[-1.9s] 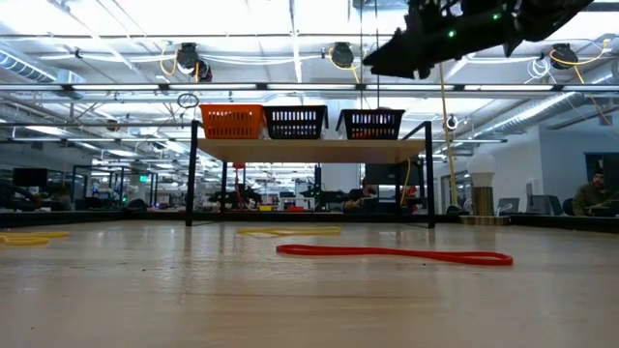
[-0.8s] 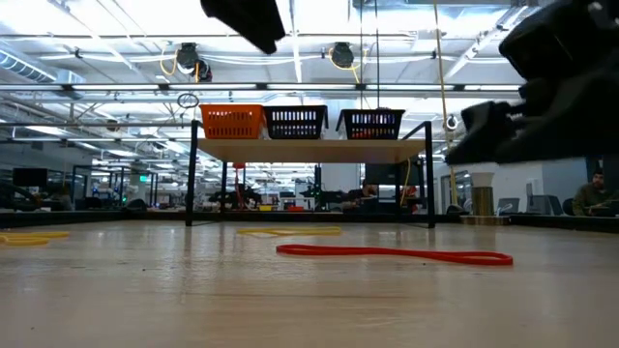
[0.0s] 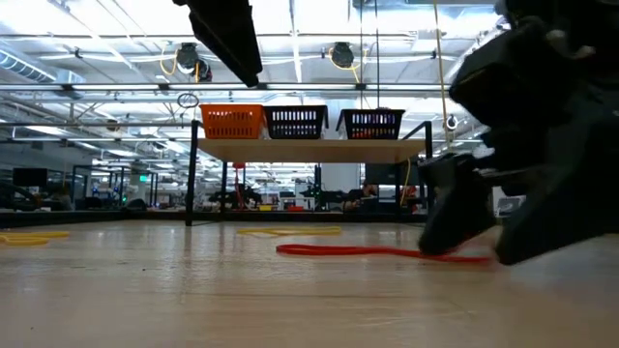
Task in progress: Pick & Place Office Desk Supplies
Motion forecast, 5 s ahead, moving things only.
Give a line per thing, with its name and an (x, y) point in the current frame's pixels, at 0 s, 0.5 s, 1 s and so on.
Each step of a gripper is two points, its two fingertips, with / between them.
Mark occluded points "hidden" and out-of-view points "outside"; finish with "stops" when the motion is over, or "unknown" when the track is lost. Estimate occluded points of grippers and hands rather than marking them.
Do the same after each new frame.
red rubber band: (385, 253) (369, 249) (372, 246) (374, 230) (366, 168) (361, 65) (334, 37) (309, 50) hidden hidden hidden
robot's left gripper: (255, 86)/(258, 74) (253, 84)/(254, 71) (251, 82)/(252, 69) (251, 82)/(252, 69) (243, 82)/(243, 68) (238, 81)/(237, 67) (237, 81)/(236, 68) (238, 82)/(239, 69) (238, 82)/(240, 68) (248, 80)/(243, 69) (251, 153)/(246, 161)
robot's right gripper: (480, 222)/(427, 225) (416, 236)/(401, 237) (418, 257)/(410, 251) (405, 246)/(404, 246) (371, 49)/(371, 49) (378, 6)/(378, 6) (348, 7)/(348, 7) (313, 24)/(313, 24) (317, 31)/(321, 35) (331, 37)/(330, 52) (402, 115)/(392, 121)

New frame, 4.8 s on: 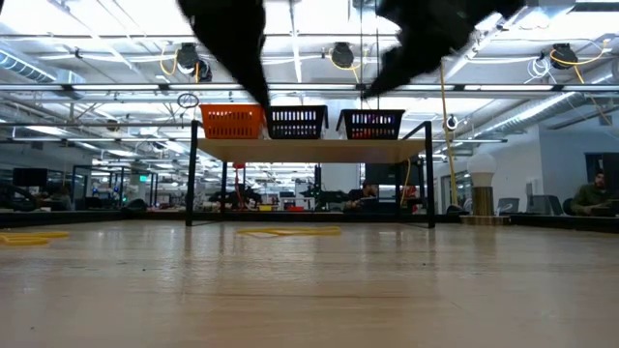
yellow rubber band: (289, 231) (289, 231) (289, 231) (289, 231) (289, 231) (294, 179) (288, 117) (279, 56) (276, 26) (281, 42) (286, 57)
robot's left gripper: (267, 103)/(267, 103) (278, 194)/(277, 206) (282, 208)/(286, 211) (259, 235)/(263, 236) (248, 245)/(249, 245) (313, 135)/(313, 135) outside outside outside (305, 14)/(305, 14) (309, 30)/(309, 30)
robot's right gripper: (373, 88)/(367, 94) (428, 88)/(412, 105) (439, 91)/(422, 103) (435, 128)/(421, 134) (428, 136)/(416, 142) (427, 132)/(415, 139) (429, 138)/(417, 145) (430, 142)/(418, 148) stops

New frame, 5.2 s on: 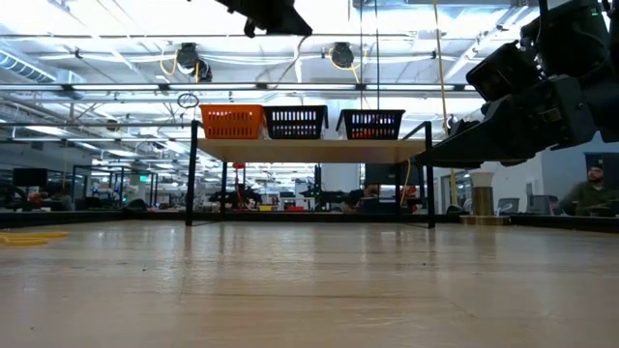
yellow rubber band: (288, 64) (297, 67) (296, 71) (302, 79) hidden hidden hidden hidden hidden hidden hidden
robot's left gripper: (310, 32)/(310, 32) (311, 32)/(311, 32) (311, 33)/(311, 33) (310, 38)/(310, 38) (301, 53)/(302, 52) (298, 60)/(301, 58) (291, 77)/(293, 74) (208, 71)/(206, 70) (114, 75)/(110, 68) (14, 192)/(5, 188) outside
robot's right gripper: (431, 143)/(419, 149) (431, 143)/(419, 149) (431, 143)/(419, 149) (431, 144)/(419, 150) (431, 145)/(419, 151) (431, 145)/(419, 151) (432, 145)/(420, 151) (438, 147)/(424, 155) (433, 131)/(419, 141) stops

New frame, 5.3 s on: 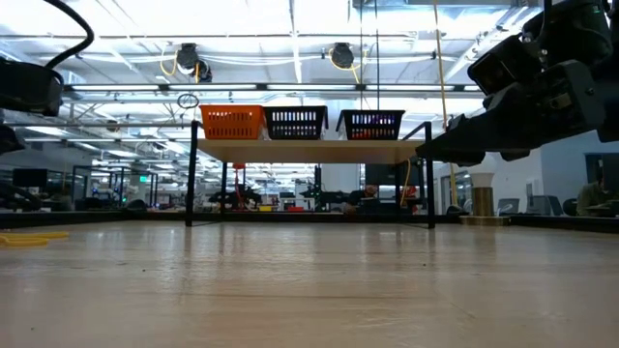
yellow rubber band: (28, 238) (28, 238) (19, 234) (20, 227) (100, 179) (259, 43) (282, 52) (297, 77) (311, 89) hidden hidden
robot's left gripper: outside outside outside outside (139, 141)/(139, 141) (269, 8)/(269, 8) (296, 11)/(296, 11) (310, 47)/(310, 47) (311, 59)/(315, 58) (298, 79)/(310, 69) (270, 67)/(269, 48)
robot's right gripper: (433, 132)/(419, 142) (433, 133)/(419, 143) (434, 134)/(419, 143) (433, 134)/(419, 143) (433, 135)/(419, 143) (433, 135)/(419, 143) (433, 134)/(419, 143) (433, 135)/(419, 143) (433, 136)/(419, 145) (434, 138)/(420, 147) (437, 146)/(423, 154)

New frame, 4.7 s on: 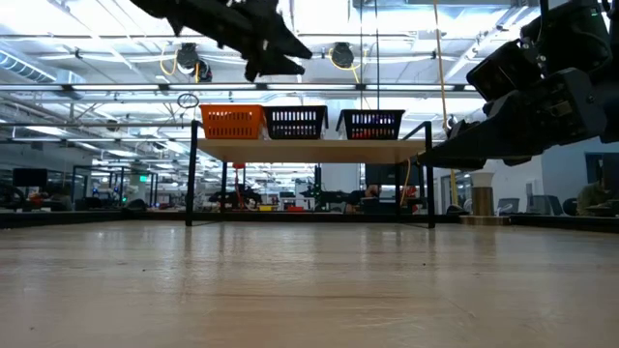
robot's left gripper: (305, 71)/(312, 58) (201, 82)/(194, 69) (96, 94)/(85, 81) outside outside outside outside (112, 60)/(112, 60) outside outside (291, 15)/(291, 15)
robot's right gripper: (435, 140)/(421, 149) (437, 145)/(423, 154) (437, 145)/(423, 154) (438, 147)/(423, 154) (420, 140)/(416, 154) (416, 144)/(415, 155) (416, 144)/(415, 155) (415, 144)/(415, 155) (415, 143)/(414, 152) (413, 137)/(412, 147) (413, 137)/(412, 147)

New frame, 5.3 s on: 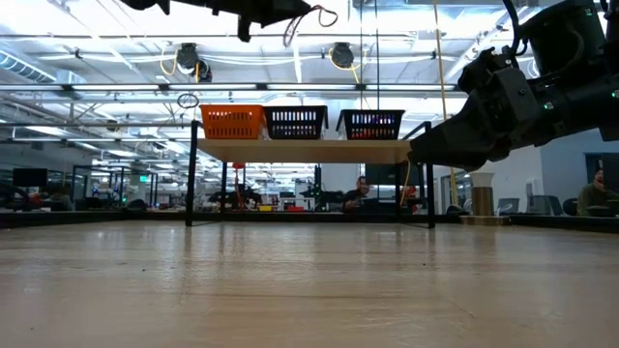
red rubber band: (309, 22) (310, 31) (308, 38) (306, 86) (301, 101) (296, 103) hidden hidden hidden hidden hidden
robot's left gripper: (307, 10)/(307, 10) (314, 16)/(314, 16) (313, 25)/(313, 25) (313, 69)/(313, 69) (303, 88)/(303, 88) (299, 90)/(301, 90) (308, 69)/(315, 61) outside (215, 28)/(215, 16) (223, 17)/(224, 3) (222, 16)/(223, 1)
robot's right gripper: (413, 137)/(412, 147) (413, 138)/(412, 148) (413, 138)/(412, 147) (413, 135)/(412, 146) (413, 135)/(412, 146) (413, 135)/(412, 146) (413, 136)/(412, 146) (441, 75)/(422, 88) (516, 114)/(480, 128) (607, 144)/(552, 162) outside/(591, 221)

